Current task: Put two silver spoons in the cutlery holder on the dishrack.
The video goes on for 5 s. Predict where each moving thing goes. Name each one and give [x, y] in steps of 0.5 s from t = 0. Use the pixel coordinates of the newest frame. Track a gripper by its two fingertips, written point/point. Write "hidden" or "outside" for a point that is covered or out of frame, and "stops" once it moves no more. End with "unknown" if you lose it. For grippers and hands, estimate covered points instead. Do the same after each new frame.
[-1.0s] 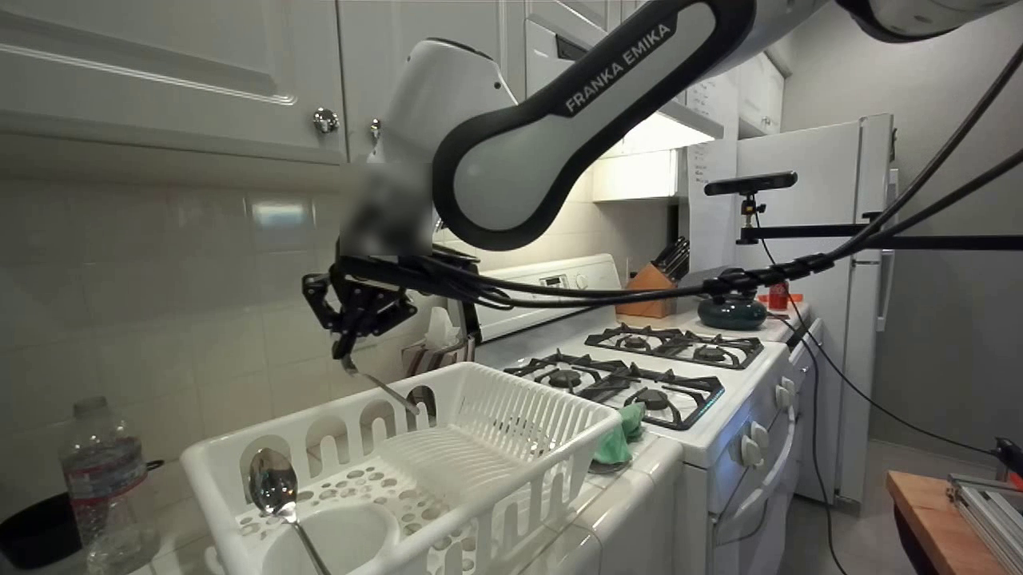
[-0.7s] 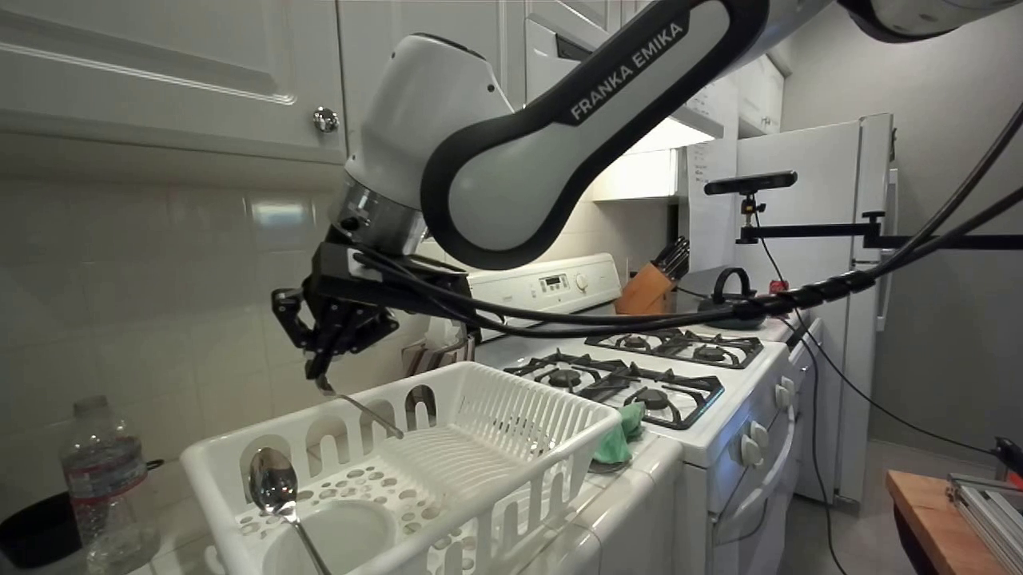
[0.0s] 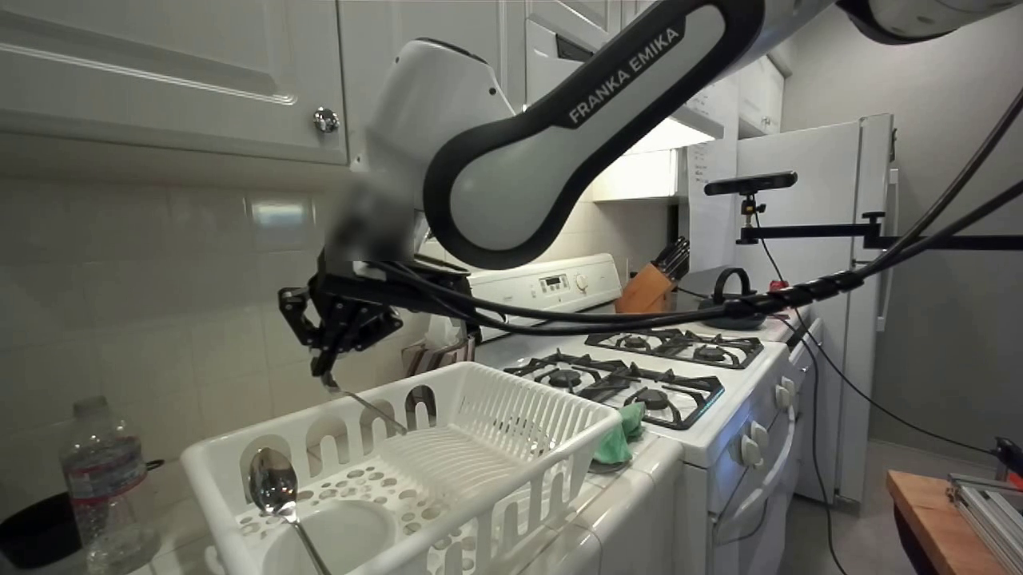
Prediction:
silver spoon: [364, 404] [333, 420] [302, 435] [278, 458] [270, 494] [265, 519] [271, 523] [274, 538] [323, 561] [348, 566] [352, 567]
gripper: [319, 371]/[317, 371] [303, 380]/[300, 380] [251, 385]/[248, 385] [215, 415]/[211, 415] [196, 454]/[192, 454] [192, 495]/[188, 496] [201, 488]/[198, 489] [207, 504]/[204, 504] [236, 505]/[203, 514] [281, 485]/[201, 504] [292, 468]/[192, 482]

